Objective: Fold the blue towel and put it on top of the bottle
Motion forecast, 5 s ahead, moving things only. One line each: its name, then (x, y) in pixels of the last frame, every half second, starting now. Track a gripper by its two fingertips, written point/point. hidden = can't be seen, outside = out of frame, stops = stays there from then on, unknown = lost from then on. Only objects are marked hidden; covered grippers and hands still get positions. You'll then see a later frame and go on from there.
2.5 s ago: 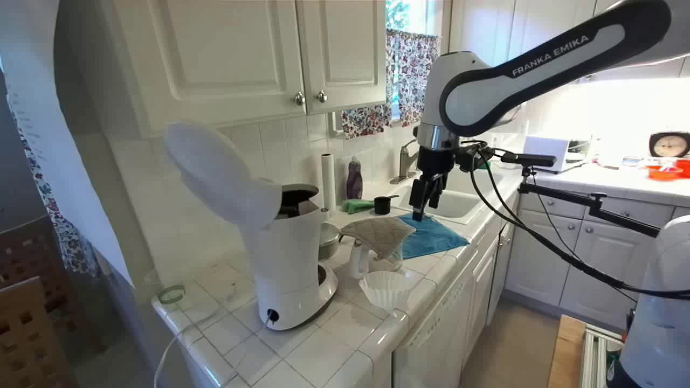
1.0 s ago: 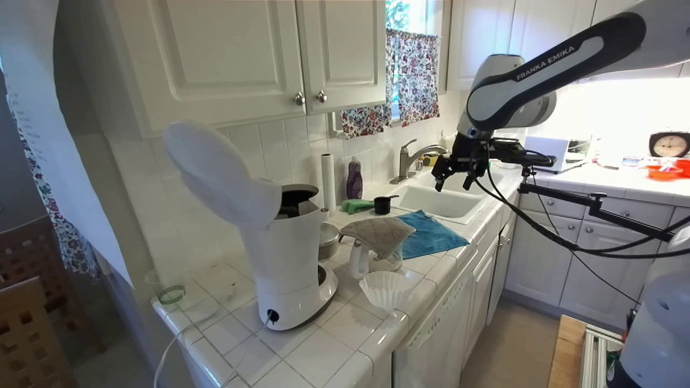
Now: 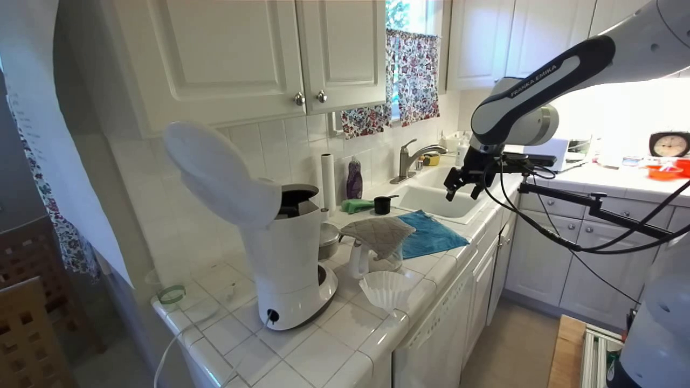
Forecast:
gripper: (472, 198)/(449, 200) (482, 199)/(459, 202) (499, 203)/(475, 207) (499, 205)/(475, 209) (498, 206)/(475, 210) (491, 211)/(469, 215) (483, 219)/(462, 220) (482, 231)/(460, 231) (479, 233)/(457, 232) (473, 235)/(451, 233) (473, 235)/(451, 233)

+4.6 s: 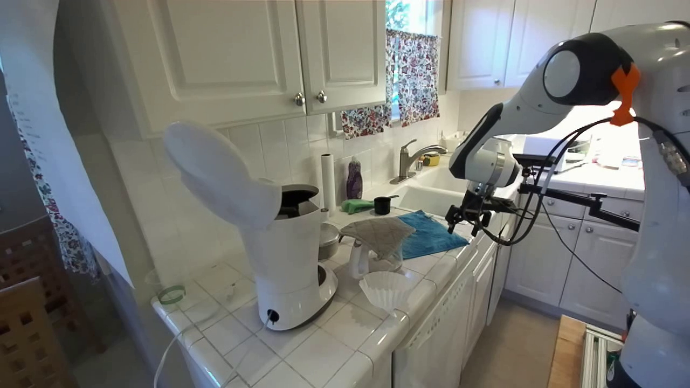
gripper: (473, 235)/(451, 233) (473, 235)/(451, 233) (471, 236)/(448, 233) (469, 242)/(445, 238) (469, 242)/(445, 237) (471, 245)/(446, 240) (470, 245)/(455, 242) (466, 241)/(461, 240) (460, 238)/(459, 237) (457, 230)/(455, 230) (450, 219)/(449, 219)

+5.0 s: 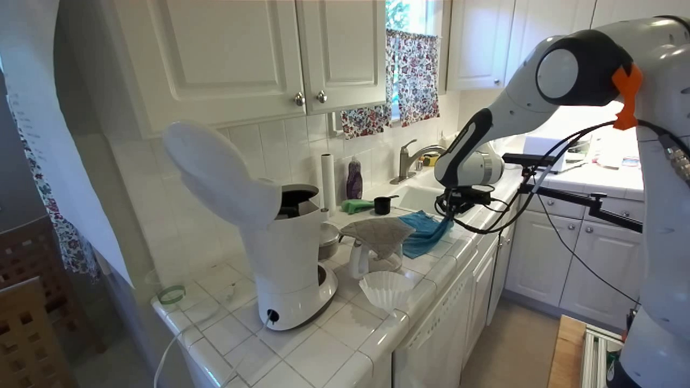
blue towel: (418, 234) (416, 231) (414, 229) (412, 227) (410, 226) (408, 226) (405, 227) (403, 228) stops
gripper: (450, 219)/(449, 219) (443, 209)/(441, 209) (435, 202)/(433, 202) (423, 199)/(422, 199) (412, 197)/(410, 197) (402, 200)/(400, 200) (393, 203)/(391, 203) (386, 207)/(385, 207) (383, 208)/(382, 209) (378, 210)/(377, 210) (375, 212)/(374, 212)

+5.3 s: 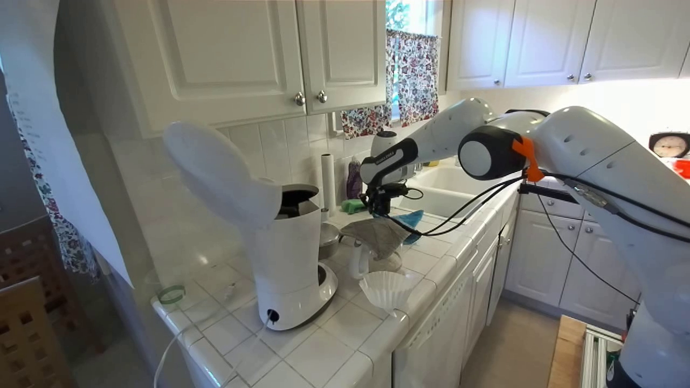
gripper: (375, 212)/(371, 212) (380, 209)/(365, 212) (397, 208)/(377, 210) (418, 211)/(396, 214) (428, 222)/(405, 225) (424, 229)/(402, 232) (417, 236)/(406, 238) (411, 237)/(410, 237) (407, 227)/(406, 227) (405, 208)/(404, 208) (412, 197)/(411, 197)

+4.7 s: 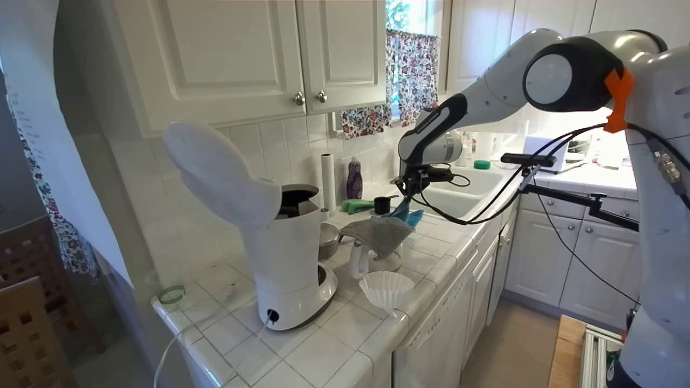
gripper: (408, 202)/(407, 202) (417, 194)/(416, 194) (426, 190)/(426, 190) (428, 188)/(427, 188) (427, 188)/(427, 188) (429, 191)/(426, 190) (433, 189)/(419, 189) (431, 191)/(411, 190) (425, 197)/(405, 196) (424, 204)/(405, 204) (423, 210)/(405, 212)

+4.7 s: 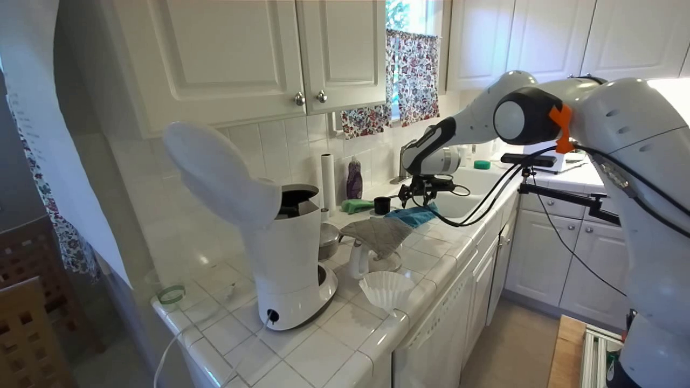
blue towel: (410, 217) (410, 217) (410, 217) (410, 217) (410, 217) (411, 217) (413, 213) (414, 207) (406, 200) (389, 197) (375, 199)
gripper: (424, 206)/(404, 207) (423, 211)/(404, 214) (419, 213)/(401, 216) (413, 217)/(403, 219) (408, 217)/(407, 217) (407, 214)/(406, 215) (409, 207)/(408, 207) (411, 198)/(410, 198) (405, 188)/(404, 188) (389, 185)/(388, 185) (373, 188)/(372, 188)

